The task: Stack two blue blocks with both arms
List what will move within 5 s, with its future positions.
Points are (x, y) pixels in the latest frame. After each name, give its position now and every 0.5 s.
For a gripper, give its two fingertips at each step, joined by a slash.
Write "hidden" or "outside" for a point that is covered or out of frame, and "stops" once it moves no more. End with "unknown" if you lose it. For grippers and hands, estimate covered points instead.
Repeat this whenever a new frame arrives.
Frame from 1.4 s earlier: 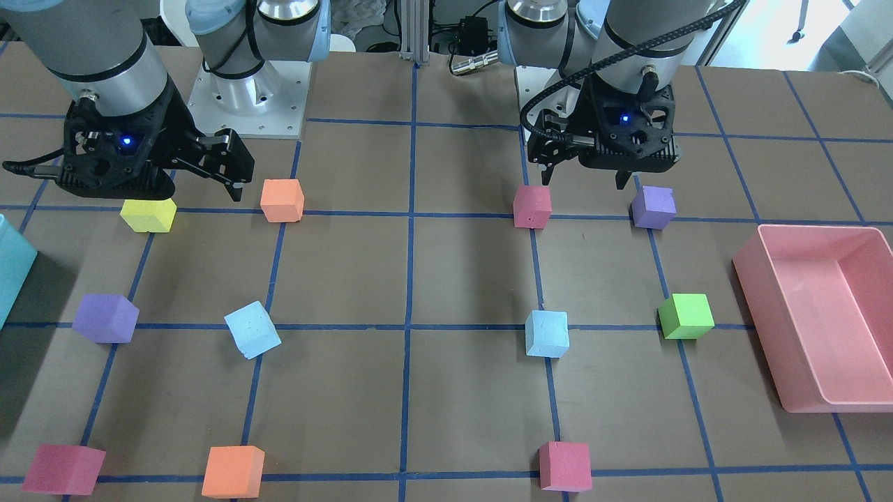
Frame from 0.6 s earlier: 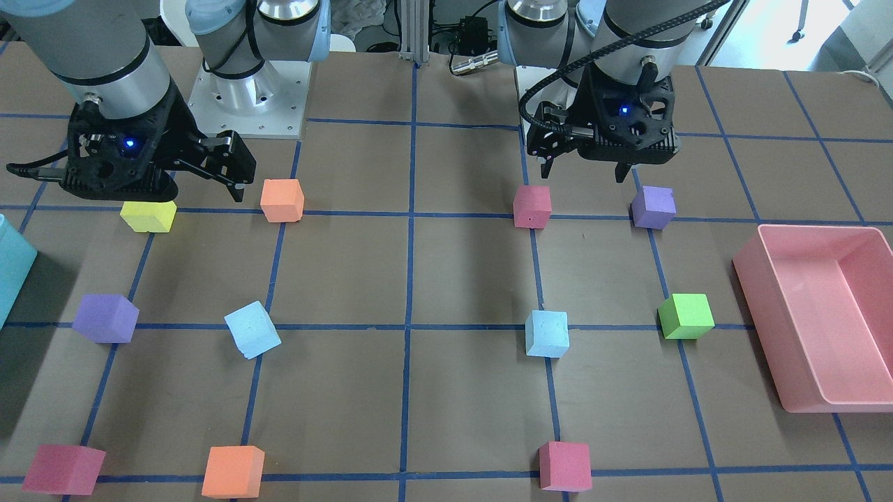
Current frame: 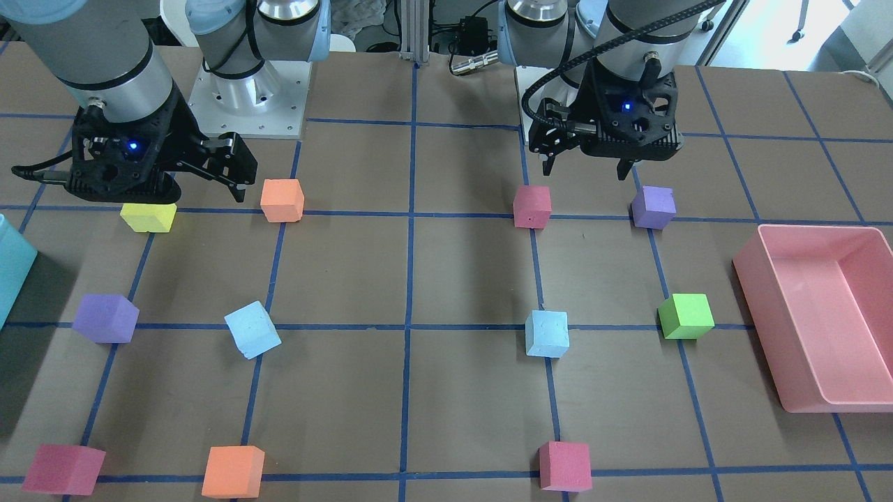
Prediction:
light blue block: (253, 329) (253, 329) (253, 329) (253, 329) (253, 329) (253, 329) (253, 329) (253, 331) (254, 337) (255, 343) (297, 359)
robot's right gripper: (240, 197)/(166, 194) (242, 197)/(168, 194) (242, 198)/(170, 196) (250, 238)/(180, 245) (268, 278)/(209, 296) (278, 298)/(224, 319) (279, 308)/(226, 329) (280, 315)/(229, 337) (274, 323)/(238, 339) (270, 336)/(238, 345) (316, 362)/(283, 365)

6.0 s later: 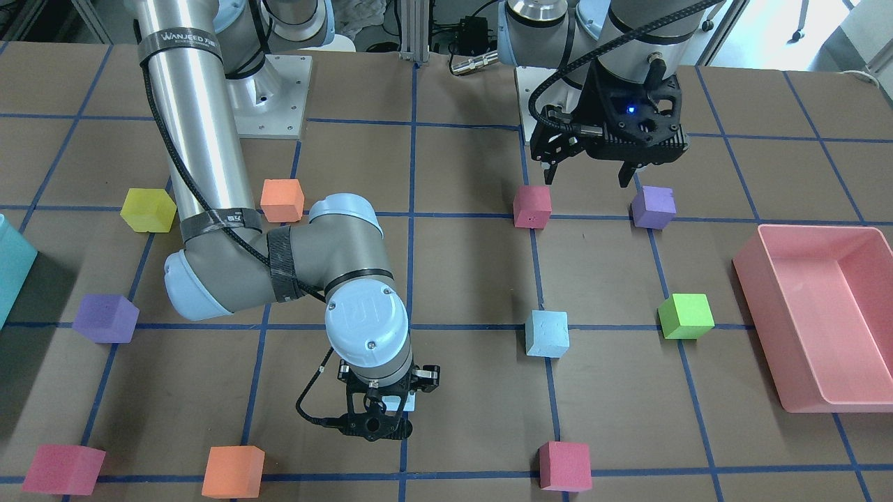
light blue block: (547, 333) (547, 333) (547, 333) (547, 333) (547, 333) (546, 337) (545, 343) (543, 350) (514, 370) (458, 392) (406, 393)
robot's left gripper: (617, 184)/(549, 182) (617, 183)/(549, 181) (618, 182)/(550, 180) (613, 205)/(547, 203) (595, 300)/(535, 297) (587, 352)/(533, 349) (572, 340)/(523, 337) (559, 343)/(529, 342) (536, 374)/(505, 373) (460, 400)/(426, 400) (425, 395)/(393, 395)
robot's right gripper: (410, 388)/(380, 386) (414, 389)/(384, 387) (415, 392)/(386, 391) (422, 395)/(380, 392) (425, 394)/(373, 391) (396, 385)/(337, 379) (323, 336)/(258, 331) (257, 253)/(186, 249) (237, 201)/(164, 194) (229, 197)/(156, 189) (232, 190)/(158, 183)

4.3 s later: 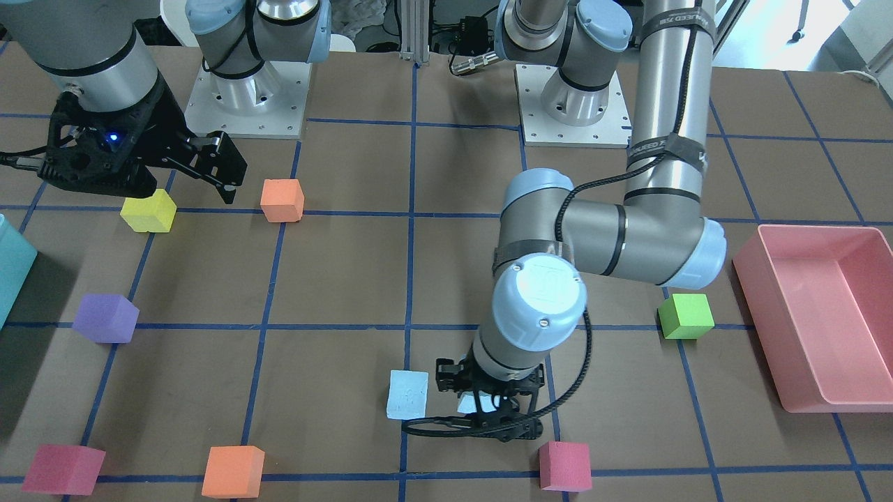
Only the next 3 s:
light blue block: (479, 392) (426, 393) (407, 391) (407, 386) stops
robot's left gripper: (496, 393)/(463, 392) (429, 401)/(396, 401) (428, 389)/(392, 388) (429, 389)/(386, 389) (429, 373)/(366, 371) (488, 292)/(420, 284) (551, 211)/(487, 208)

